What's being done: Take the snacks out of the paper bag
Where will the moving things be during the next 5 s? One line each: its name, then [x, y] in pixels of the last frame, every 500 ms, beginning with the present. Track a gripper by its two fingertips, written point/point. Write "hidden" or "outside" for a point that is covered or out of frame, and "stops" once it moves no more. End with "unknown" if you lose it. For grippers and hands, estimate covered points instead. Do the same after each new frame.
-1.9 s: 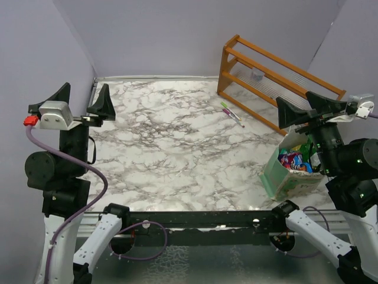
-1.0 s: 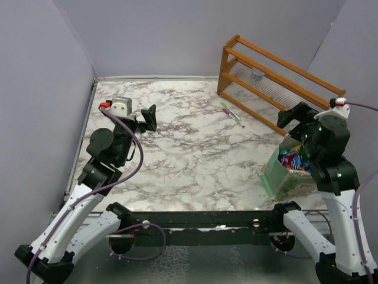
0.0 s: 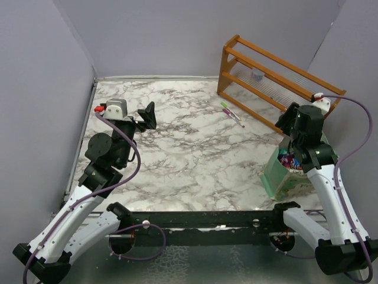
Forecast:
green paper bag: [295, 166] [295, 166] [291, 166] [275, 159] [248, 156] [222, 152] [211, 151] stops
small blue snack packet: [302, 167] [302, 167] hidden [282, 154] [256, 152] [230, 150] [219, 149] stops
green chip bag: hidden hidden hidden [273, 138] [246, 136] [219, 134] [209, 133] stops
purple candy packet: [294, 163] [294, 163] [291, 162] [274, 154] [248, 154] [222, 155] [211, 155] stops
purple candy packet: [285, 160] [285, 160] [282, 159] [265, 151] [237, 152] [210, 154] [199, 154] stops
robot's left gripper: [126, 99]/[153, 101] [127, 99]/[153, 101] [128, 100]/[154, 102] [129, 100]/[155, 102] [131, 101]/[155, 102] [118, 108]/[143, 105] [141, 125]/[162, 122] [173, 145]/[184, 139] [178, 137]/[184, 133] [187, 130]/[190, 129] [188, 127]/[189, 127]
robot's right gripper: [282, 117]/[294, 123] [280, 118]/[285, 120] [262, 119]/[263, 119] [233, 125]/[234, 125] [181, 142]/[181, 142] [164, 139]/[168, 133] [218, 130]/[234, 113] [239, 130]/[258, 117] [239, 134]/[259, 121] [237, 134]/[256, 122] [236, 133]/[256, 120]

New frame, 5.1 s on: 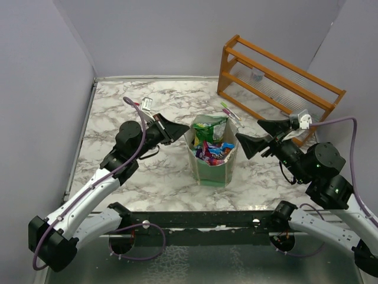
green paper bag: [211, 150] [198, 148] [172, 144] [174, 146] stops
small blue snack packet: [220, 149] [205, 147] [177, 148] [181, 155] [182, 155] [180, 156] [180, 155] [180, 152] [186, 140] [235, 114] [251, 140]
green chip bag: [209, 131] [203, 129] [182, 127] [186, 130] [185, 131] [183, 130] [183, 130] [183, 130] [185, 130] stops
purple candy packet: [211, 154] [196, 151] [167, 150] [172, 154] [173, 154] [173, 154] [173, 155] [174, 155] stops
purple candy packet: [200, 153] [189, 147] [160, 142] [164, 144] stops
red snack packet: [209, 161] [193, 156] [164, 155] [168, 160] stops
robot's left gripper: [187, 125]/[188, 125] [164, 115]/[164, 115] [150, 107]/[150, 107] [157, 109]/[157, 109] stops
robot's right gripper: [236, 133]/[256, 120] [232, 136]/[251, 119] [210, 145]/[226, 126] [199, 143]/[211, 128] [185, 158]/[195, 145] [183, 163]/[191, 152] [184, 162]/[188, 156] [185, 158]/[186, 158] [192, 143]/[192, 143] [240, 122]/[241, 121] [252, 148]/[252, 149]

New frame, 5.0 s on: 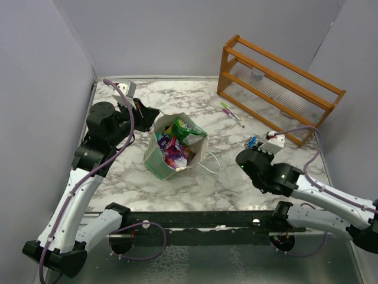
small blue snack packet: [252, 143] hidden hidden [258, 173] stops
green chip bag: [187, 131] [187, 131] [187, 131] [187, 131] [186, 131] [182, 130] [181, 130] [180, 129] [180, 130] [179, 129] [189, 120]
purple candy packet: [176, 156] [176, 156] [176, 156] [176, 156] [176, 156] [176, 156] [176, 156] [176, 156] [176, 156] [179, 157] [185, 158]
robot's right gripper: [252, 151]/[252, 151] [260, 172]/[261, 173] [251, 157]/[266, 169] [223, 147]/[241, 136] [184, 150]/[195, 129] [174, 148]/[186, 130] [174, 141]/[187, 124] [179, 139]/[190, 125] [182, 135]/[187, 129] [182, 132]/[183, 130] [194, 121]/[194, 120]

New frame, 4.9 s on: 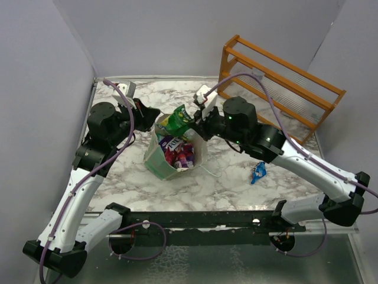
green paper bag: [175, 147] [176, 147] [177, 148] [177, 148] [178, 149] [181, 151] [183, 154] [183, 156] [184, 156] [184, 158] [185, 160]
green chip bag: [177, 123] [244, 104] [265, 131] [244, 158] [239, 170] stops
purple candy packet: [185, 158] [188, 157] [188, 159] [188, 159] [189, 160] [190, 162] [192, 165] [193, 167] stops
purple candy packet: [171, 146] [174, 144] [174, 144] [173, 144] [174, 145] [177, 146] [180, 148] [182, 150] [183, 149] [184, 151] hidden
red snack packet: [173, 159] [174, 159] [174, 160] [174, 160] [175, 162] [177, 164] [180, 165] [182, 166] [182, 165] [184, 166] [188, 166]
robot's left gripper: [159, 110]/[159, 110] [158, 107]/[158, 107] [159, 110]/[159, 110] [161, 115]/[161, 115] [167, 120]/[167, 120] [179, 127]/[179, 127] [185, 136]/[185, 136] [187, 143]/[187, 143] [189, 145]/[189, 145] [190, 148]/[190, 148] [188, 154]/[188, 154]
robot's right gripper: [188, 123]/[188, 122] [254, 107]/[255, 107] [269, 133]/[270, 133] [243, 156]/[244, 156] [250, 171]/[255, 175] [245, 150]/[256, 152] [203, 158]/[214, 142] [191, 173]/[196, 158] [201, 175]/[202, 158] [202, 173]/[200, 162] [204, 178]/[198, 162]

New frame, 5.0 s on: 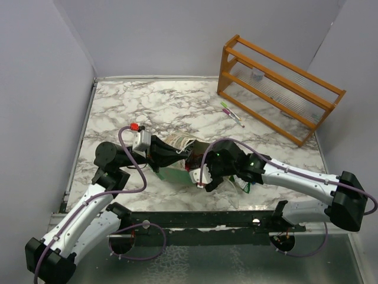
green paper bag: [185, 160] [184, 159] [183, 158] [181, 157] [180, 155] [178, 153] stops
purple candy packet: [195, 167] [194, 166] [193, 164] [192, 162] [195, 156] [214, 156] [243, 151] [250, 150] [251, 159] [249, 163] [248, 162]
red snack packet: [188, 166] hidden hidden [179, 169] [182, 170] [182, 167] stops
robot's right gripper: [204, 178]/[198, 162] [195, 167]/[193, 162] [193, 158]/[193, 158] [198, 158]/[198, 157] [200, 149]/[200, 148] [220, 150]/[220, 149] [252, 145]/[253, 144] [252, 144]/[252, 143] [245, 151]/[245, 150] [237, 157]/[238, 157] [234, 154]/[245, 148]

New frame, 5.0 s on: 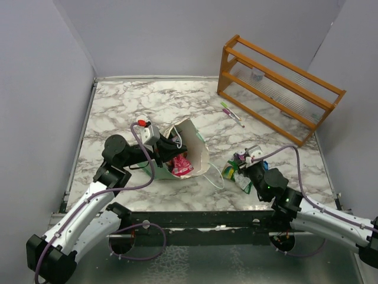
purple candy packet: [175, 146] [176, 147] [176, 148] hidden hidden hidden hidden [184, 156] [192, 151] [225, 146] [232, 143]
robot's left gripper: [187, 148]/[187, 148] [188, 149]/[188, 149] [187, 150]/[187, 150] [185, 150]/[185, 150] [183, 150]/[183, 150] [183, 149]/[183, 149] [182, 147]/[182, 147] [182, 145]/[182, 145] [181, 143]/[181, 143] stops
robot's right gripper: [234, 154]/[244, 148] [213, 163]/[220, 146] [193, 167]/[192, 149] [184, 158]/[182, 144] [179, 151]/[175, 137] [177, 148]/[174, 141] [180, 148]/[180, 147] [185, 149]/[185, 148] [194, 139]/[194, 138] [229, 128]/[229, 128] [245, 129]/[246, 128]

